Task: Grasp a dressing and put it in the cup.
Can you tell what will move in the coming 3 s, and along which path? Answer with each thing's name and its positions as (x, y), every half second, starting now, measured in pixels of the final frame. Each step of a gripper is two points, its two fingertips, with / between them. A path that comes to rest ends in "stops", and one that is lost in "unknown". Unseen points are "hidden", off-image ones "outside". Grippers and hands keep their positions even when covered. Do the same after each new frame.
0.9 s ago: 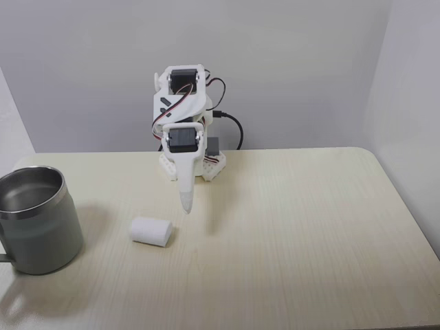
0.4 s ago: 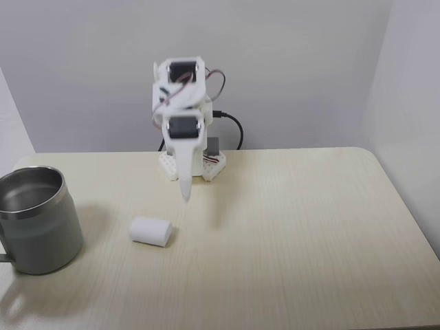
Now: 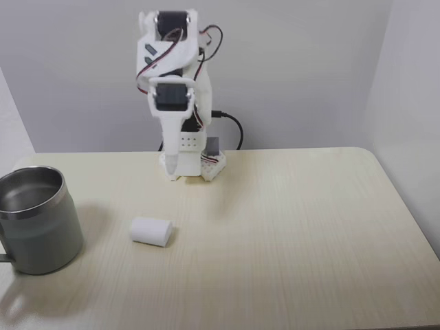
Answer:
white gauze roll: (151, 232) (151, 232) (151, 232) (151, 226) (149, 213) (115, 169) (39, 153)
white robot gripper: (171, 174)/(172, 170) (144, 210)/(147, 199) (151, 235)/(154, 217) (154, 243)/(157, 223) (152, 226)/(155, 210) (118, 180)/(123, 165) (37, 166)/(50, 150)

